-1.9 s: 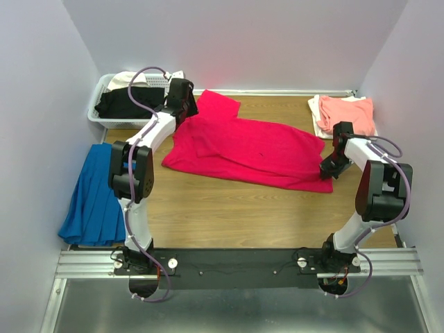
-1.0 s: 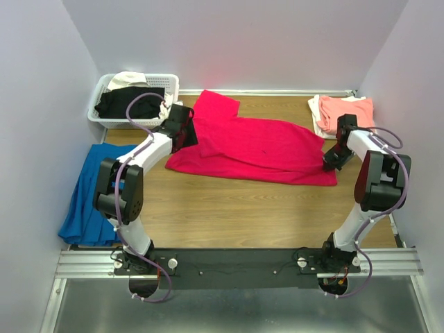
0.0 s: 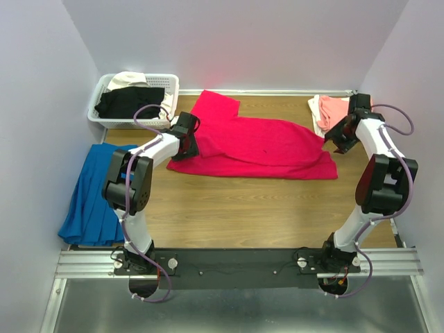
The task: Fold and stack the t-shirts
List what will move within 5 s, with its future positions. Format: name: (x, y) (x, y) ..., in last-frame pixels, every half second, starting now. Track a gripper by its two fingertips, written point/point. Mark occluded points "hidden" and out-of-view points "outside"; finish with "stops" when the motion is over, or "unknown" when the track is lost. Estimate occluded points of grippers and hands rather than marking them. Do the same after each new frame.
red t-shirt: (248, 142) (247, 143) (245, 144) (237, 153) (236, 166) stops
robot's left gripper: (181, 159)/(193, 156) (179, 166)/(191, 162) (177, 171)/(188, 166) (168, 184)/(178, 178) (163, 197)/(173, 189) (159, 170)/(169, 163) (163, 173)/(172, 167) (162, 174)/(172, 169) (163, 175)/(172, 170) stops
robot's right gripper: (327, 143)/(335, 151) (320, 160)/(330, 167) (316, 175)/(325, 181) (314, 176)/(323, 182) (317, 194)/(327, 200) (326, 175)/(333, 180) (321, 178)/(324, 180) (319, 178)/(322, 181) (318, 176)/(321, 178) (320, 174)/(320, 174) (326, 167)/(326, 167)

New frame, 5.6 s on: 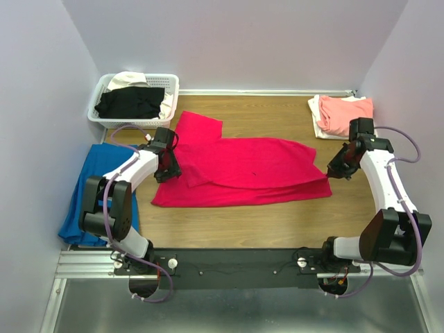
red t-shirt: (236, 167) (236, 167) (236, 167) (236, 167) (236, 167) (236, 167) (238, 161) (237, 159) (232, 146) (226, 130) (219, 113)
robot's left gripper: (168, 180)/(177, 177) (183, 183)/(192, 180) (187, 183)/(193, 181) (188, 183)/(195, 181) (189, 184)/(195, 182) (193, 183)/(193, 183) (186, 143)/(186, 143) (173, 162)/(173, 162) (163, 146)/(163, 146) (166, 63)/(166, 63) (139, 63)/(139, 63)
robot's right gripper: (329, 175)/(329, 175) (327, 179)/(327, 179) (327, 180)/(327, 180) (327, 181)/(327, 181) (326, 182)/(326, 182) (326, 182)/(326, 182) (335, 162)/(335, 162) (335, 178)/(335, 178) (336, 166)/(336, 166) (337, 80)/(337, 80) (342, 108)/(342, 108)

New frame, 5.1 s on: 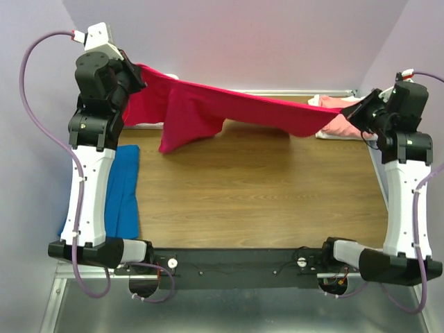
red t-shirt: (218, 110) (232, 121) (222, 123) (239, 96) (234, 70) (240, 93) (247, 124) (252, 146) stops
robot's left gripper: (137, 66)/(137, 66) (110, 42)/(110, 42) (119, 34)/(119, 34) (155, 10)/(155, 10) (151, 4)/(151, 4) (195, 175)/(195, 175) (186, 187)/(194, 187) (177, 176)/(187, 175) (171, 170)/(179, 168) (178, 167)/(178, 167) (172, 155)/(172, 155)
robot's right gripper: (344, 110)/(344, 110) (360, 98)/(360, 98) (364, 91)/(364, 91) (350, 73)/(350, 73) (365, 66)/(365, 66) (322, 188)/(322, 188) (334, 189)/(334, 189) (335, 189)/(335, 189) (335, 189)/(335, 189) (335, 187)/(335, 187) (338, 179)/(338, 179)

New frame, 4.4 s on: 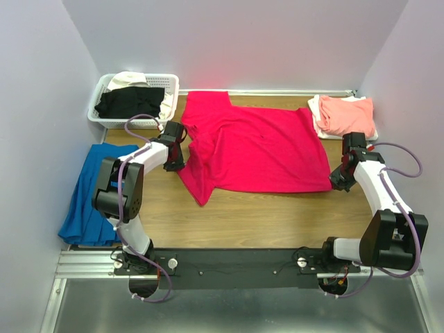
red t-shirt: (252, 146) (251, 146) (248, 140) (238, 123) (237, 107) (229, 115) (241, 138) (251, 110) (253, 91) (247, 153) (237, 175)
robot's left gripper: (175, 169)/(179, 169) (176, 166)/(176, 166) (158, 139)/(158, 139) (142, 100)/(142, 100) (139, 33)/(139, 33) (74, 41)/(74, 41) outside (155, 6)/(155, 6) (156, 64)/(156, 64) (159, 162)/(159, 162) (161, 170)/(161, 170)
robot's right gripper: (335, 188)/(335, 188) (336, 185)/(336, 185) (340, 172)/(340, 172) (362, 129)/(362, 129) (373, 92)/(373, 92) (395, 98)/(395, 98) (376, 71)/(376, 71) (375, 55)/(375, 55) (355, 117)/(355, 117) (326, 189)/(326, 189) (323, 200)/(323, 200)

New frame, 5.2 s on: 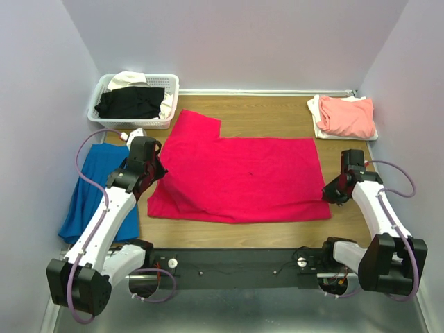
robot's left gripper: (161, 169)/(161, 169) (157, 160)/(157, 160) (163, 158)/(163, 158) (167, 146)/(177, 142) (171, 147)/(181, 144) (180, 185)/(188, 183) (187, 194)/(191, 193) (190, 196)/(190, 196) (192, 180)/(192, 180) (199, 167)/(199, 167) (192, 172)/(196, 171)
robot's right gripper: (325, 198)/(325, 198) (330, 189)/(330, 189) (328, 185)/(328, 185) (326, 175)/(333, 182) (328, 166)/(335, 174) (327, 168)/(334, 175) (327, 169)/(334, 176) (327, 169)/(334, 176) (327, 171)/(334, 178) (326, 171)/(333, 178) (288, 164)/(296, 167)

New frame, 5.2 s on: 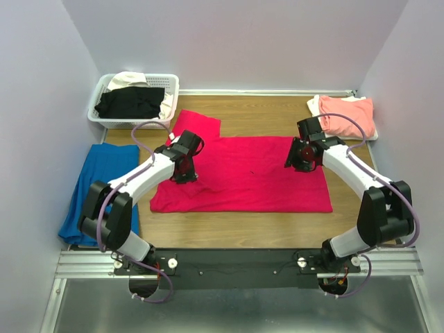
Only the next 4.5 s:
robot's left gripper: (187, 182)/(192, 181) (185, 197)/(189, 196) (189, 194)/(193, 193) (192, 189)/(192, 189) (196, 172)/(196, 172) (205, 171)/(205, 171) (199, 159)/(206, 160) (191, 143)/(200, 142) (184, 141)/(192, 140) (186, 126)/(194, 125)
robot's right gripper: (286, 166)/(295, 169) (286, 167)/(295, 170) (286, 167)/(295, 170) (287, 167)/(295, 170) (287, 167)/(296, 170) (288, 167)/(296, 170) (287, 168)/(296, 171) (288, 171)/(297, 174) (289, 180)/(298, 183) (294, 184)/(302, 188)

